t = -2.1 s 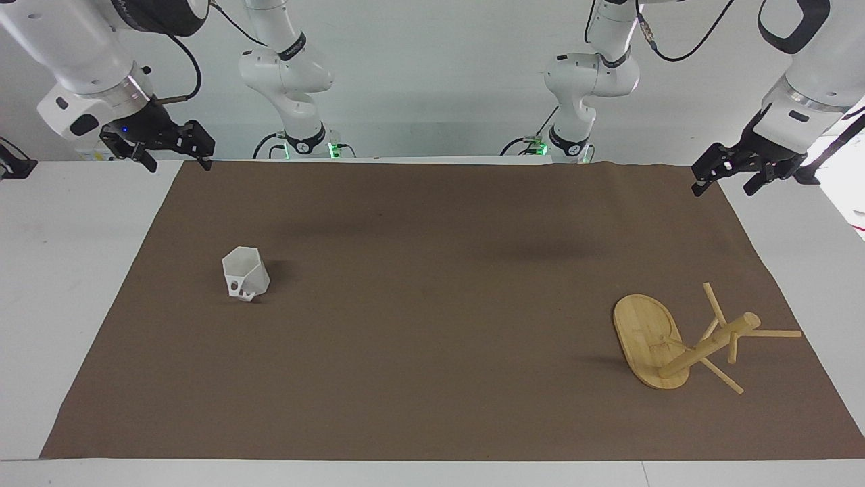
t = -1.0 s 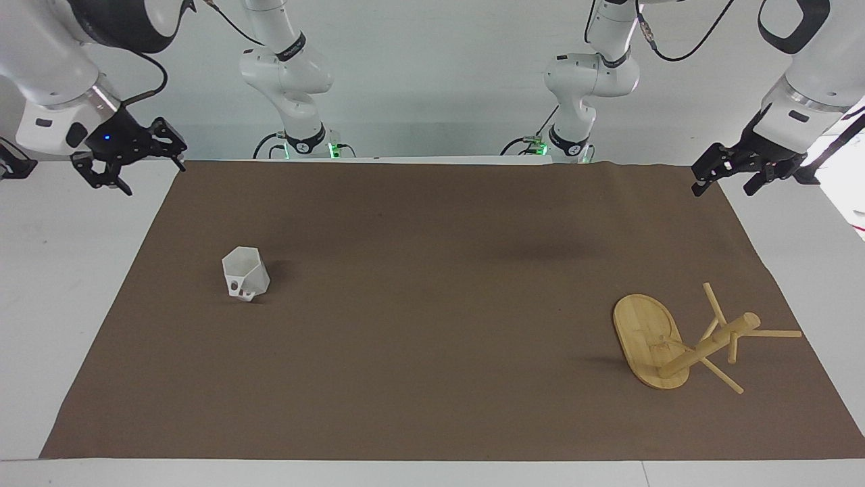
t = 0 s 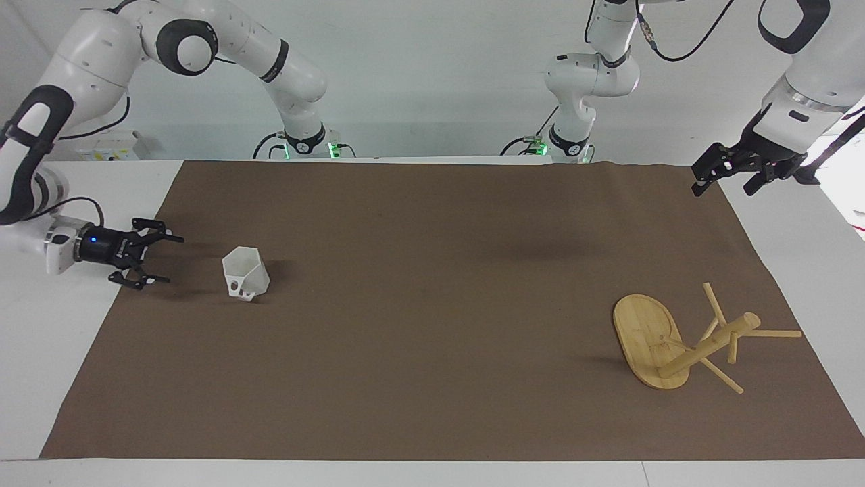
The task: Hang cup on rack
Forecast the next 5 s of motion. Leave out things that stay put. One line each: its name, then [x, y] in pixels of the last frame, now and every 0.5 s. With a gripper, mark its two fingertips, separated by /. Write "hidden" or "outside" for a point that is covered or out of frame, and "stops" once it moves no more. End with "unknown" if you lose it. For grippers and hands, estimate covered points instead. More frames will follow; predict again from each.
white faceted cup: [246, 273] [246, 273] [246, 273] [246, 273] [246, 273] [246, 274] [248, 275] [272, 276] [392, 277] [480, 263] [496, 258]
robot's left gripper: [699, 191]/[748, 190] [699, 191]/[748, 190] [699, 191]/[748, 190] [699, 191]/[748, 190] [699, 191]/[748, 190] [699, 191]/[748, 190] [699, 191]/[748, 190] [699, 191]/[748, 190] [694, 190]/[742, 188] [582, 201]/[624, 193] [521, 216]/[559, 206]
robot's right gripper: [169, 280]/[182, 242] [207, 287]/[217, 252] [222, 289]/[231, 255] [234, 292]/[243, 259] [243, 293]/[251, 260] [251, 292]/[257, 259] [259, 295]/[266, 263] [282, 293]/[285, 266] [415, 302]/[417, 269] [501, 280]/[503, 249] [503, 280]/[506, 249]

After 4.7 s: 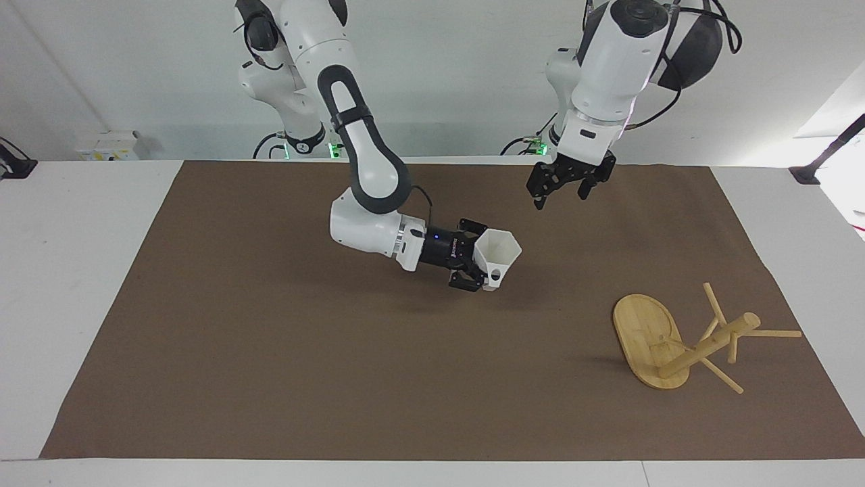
white faceted cup: [496, 257] [495, 258] [496, 258] [497, 257] [498, 260] [512, 278] [561, 305] [578, 309] [607, 319] [632, 328] [652, 341]
robot's left gripper: [541, 207]/[580, 197] [514, 233]/[552, 222] [509, 249]/[542, 237] [515, 249]/[516, 248] [514, 250]/[515, 249] [526, 265]/[527, 264] [577, 290]/[578, 289] [586, 291]/[587, 291] [617, 300]/[617, 300] [637, 311]/[638, 311] [656, 313]/[656, 313]
robot's right gripper: [504, 279]/[507, 248] [503, 280]/[506, 249] [502, 282]/[505, 251] [505, 279]/[508, 248] [499, 284]/[504, 248] [427, 306]/[432, 266] [281, 308]/[292, 268] [229, 277]/[259, 239] [188, 198]/[237, 175] [176, 158]/[227, 151] [173, 155]/[224, 152]

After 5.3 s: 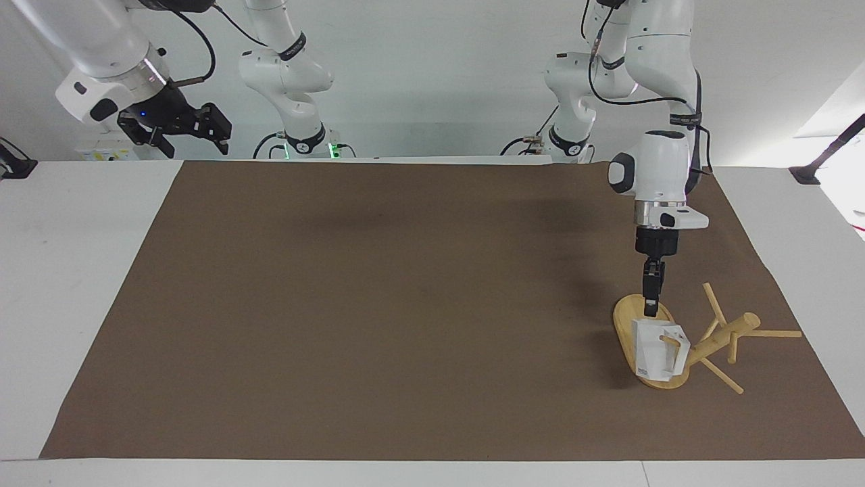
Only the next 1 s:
robot's left gripper: [653, 316]/[654, 312] [665, 304]/[668, 284] [701, 244]/[720, 225]

